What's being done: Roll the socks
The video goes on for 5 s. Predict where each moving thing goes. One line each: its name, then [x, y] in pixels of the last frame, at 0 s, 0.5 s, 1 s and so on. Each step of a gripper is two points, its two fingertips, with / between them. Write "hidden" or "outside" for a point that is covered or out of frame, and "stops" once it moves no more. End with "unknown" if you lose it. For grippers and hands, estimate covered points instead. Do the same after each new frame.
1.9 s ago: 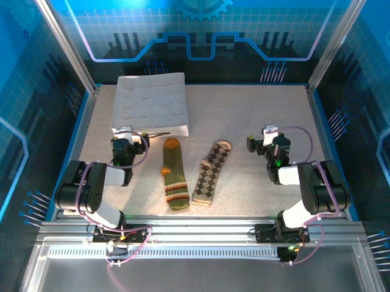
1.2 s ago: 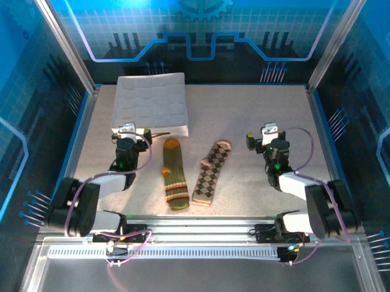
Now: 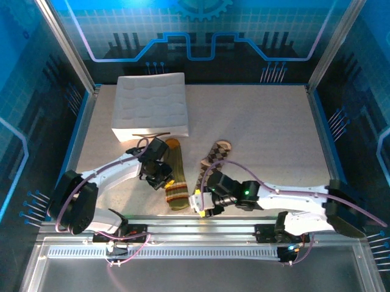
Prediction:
green striped socks: [174, 175] [174, 175] [174, 174] [174, 173] [174, 169] [174, 169] [174, 169] [174, 169] [174, 169] [172, 168] [171, 167]
robot's left gripper: [170, 184]/[171, 183] [171, 189]/[171, 189] [171, 189]/[171, 189] [161, 185]/[164, 183] [163, 194]/[165, 193] [166, 194]/[168, 192] [168, 192]/[168, 191] [168, 190]/[168, 190] [168, 190]/[168, 190] [163, 189]/[167, 186] [152, 194]/[158, 186]
robot's right gripper: [201, 210]/[198, 196] [190, 209]/[186, 201] [182, 203]/[182, 203] [181, 202]/[181, 201] [178, 196]/[178, 196] [179, 193]/[179, 193] [178, 193]/[178, 193] [187, 198]/[188, 187] [181, 201]/[179, 193] [174, 191]/[174, 191] [172, 192]/[172, 192]

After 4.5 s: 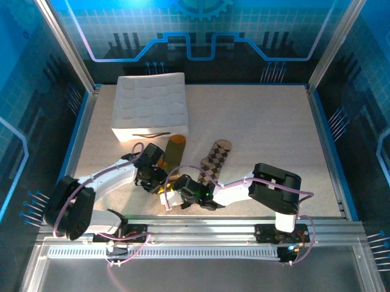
robot's left gripper: [163, 189]/[167, 186] [152, 195]/[158, 186] [158, 199]/[162, 187] [162, 192]/[162, 192] [160, 192]/[160, 192] [160, 192]/[160, 192] [151, 200]/[155, 188] [151, 193]/[155, 183] [153, 193]/[157, 185] [152, 189]/[155, 179] [154, 189]/[156, 181]
robot's right gripper: [174, 192]/[174, 191] [172, 192]/[172, 192] [170, 193]/[170, 192] [171, 197]/[171, 191] [177, 201]/[176, 190] [172, 192]/[172, 190] [169, 188]/[169, 188] [167, 186]/[167, 185] stops

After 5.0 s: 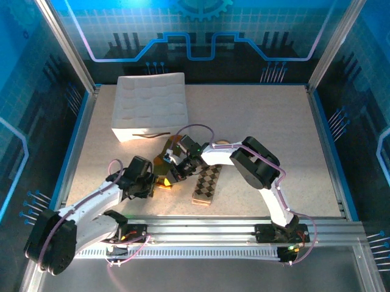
robot's left gripper: [154, 189]/[156, 181] [154, 187]/[155, 183] [154, 187]/[156, 183] [150, 188]/[154, 182] [143, 192]/[148, 179] [152, 194]/[156, 181] [155, 188]/[155, 188] [155, 188]/[156, 187] [155, 188]/[155, 187] [144, 191]/[150, 178] [147, 189]/[151, 177]
robot's right gripper: [168, 184]/[168, 184] [178, 194]/[180, 184] [171, 194]/[168, 181] [164, 184]/[164, 184] [166, 189]/[166, 189] [164, 189]/[164, 189] [165, 193]/[166, 189] [170, 200]/[169, 187] [163, 190]/[163, 189] [161, 190]/[161, 189] [162, 186]/[162, 186]

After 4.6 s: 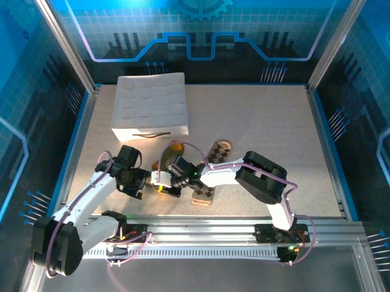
green striped socks: [166, 169] [166, 167] [166, 166] [166, 165] [166, 164] [166, 163] [166, 162] stops
robot's left gripper: [143, 193]/[149, 180] [148, 188]/[152, 176] [151, 184]/[152, 181] [153, 182]/[153, 181] [153, 182]/[153, 181] [152, 182]/[153, 181] [143, 190]/[150, 177] [147, 181]/[153, 169] [153, 179]/[157, 171] [155, 176]/[158, 171] [156, 176]/[159, 171]
robot's right gripper: [161, 189]/[161, 189] [162, 185]/[162, 185] [163, 183]/[163, 183] [172, 200]/[172, 187] [167, 188]/[166, 179] [163, 182]/[163, 182] [162, 179]/[162, 179] [165, 175]/[165, 175] [165, 174]/[165, 174] [175, 186]/[178, 177] [166, 181]/[166, 168]

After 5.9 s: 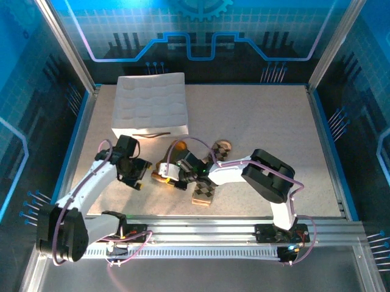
robot's left gripper: [142, 184]/[149, 170] [152, 190]/[158, 177] [159, 185]/[162, 180] [160, 184]/[161, 182] [160, 183]/[161, 182] [155, 185]/[161, 177] [148, 185]/[156, 172] [159, 180]/[165, 171] [163, 178]/[166, 174] stops
robot's right gripper: [168, 180]/[168, 179] [169, 184]/[169, 184] [170, 184]/[170, 183] [174, 191]/[175, 179] [171, 191]/[169, 181] [168, 182]/[168, 182] [171, 180]/[171, 180] [171, 177]/[171, 176] [176, 181]/[179, 174] [174, 186]/[176, 174] [170, 177]/[171, 175]

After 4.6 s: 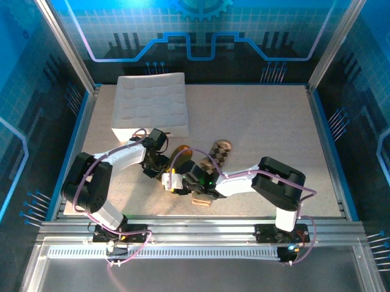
green striped socks: [175, 165] [174, 165] [174, 165] [175, 166] [176, 168] [177, 170] stops
robot's left gripper: [163, 178]/[167, 174] [160, 179]/[167, 171] [153, 175]/[160, 163] [161, 177]/[169, 167] [166, 174]/[171, 168] [165, 182]/[166, 180] [165, 184]/[167, 182] [162, 185]/[167, 179] [156, 182]/[165, 170] [163, 184]/[170, 174] [171, 179]/[172, 178]
robot's right gripper: [172, 185]/[173, 173] [171, 177]/[171, 175] [175, 175]/[175, 174] [176, 172]/[176, 171] [177, 171]/[177, 170] [179, 185]/[181, 176] [175, 191]/[177, 179] [175, 184]/[175, 183] [180, 183]/[180, 183] [177, 181]/[177, 181] [180, 185]/[183, 178]

